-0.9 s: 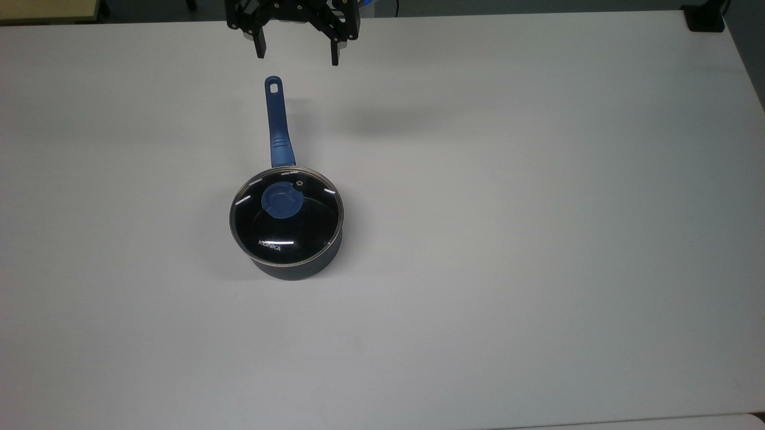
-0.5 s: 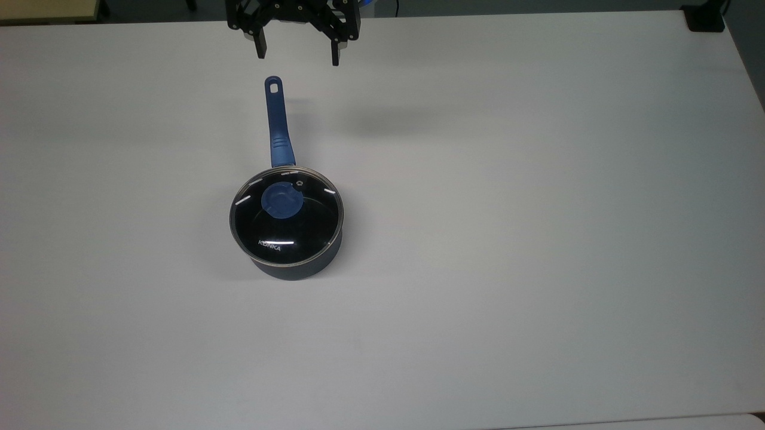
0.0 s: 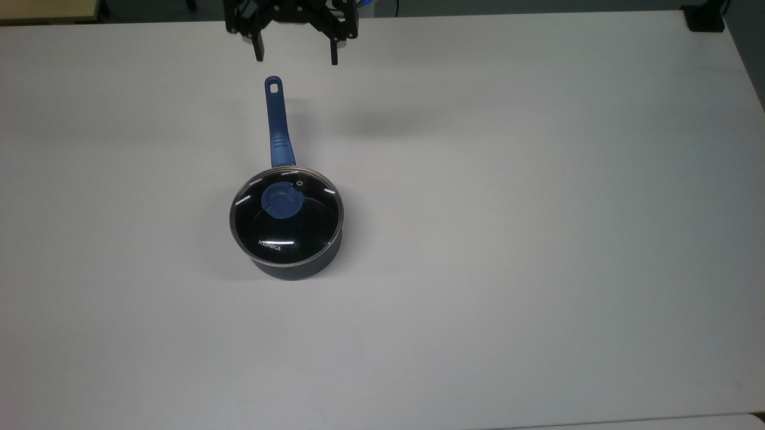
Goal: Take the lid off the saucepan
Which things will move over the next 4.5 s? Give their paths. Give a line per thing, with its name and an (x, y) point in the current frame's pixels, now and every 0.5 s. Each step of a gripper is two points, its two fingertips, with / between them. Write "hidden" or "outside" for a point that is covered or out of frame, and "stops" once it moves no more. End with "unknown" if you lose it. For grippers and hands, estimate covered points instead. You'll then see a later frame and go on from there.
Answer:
glass lid with blue knob: (286, 214) (286, 214) (286, 214) (288, 215) (286, 214) (309, 170) (369, 96) (346, 108) (342, 120) (342, 122)
gripper: (263, 59)/(330, 61) (253, 139)/(315, 133) (254, 198)/(313, 201) (262, 206)/(304, 210) (262, 206)/(302, 211) (277, 162)/(319, 165) (359, 88)/(395, 85) (332, 104)/(364, 101) (318, 109)/(363, 105) (318, 79)/(377, 83)

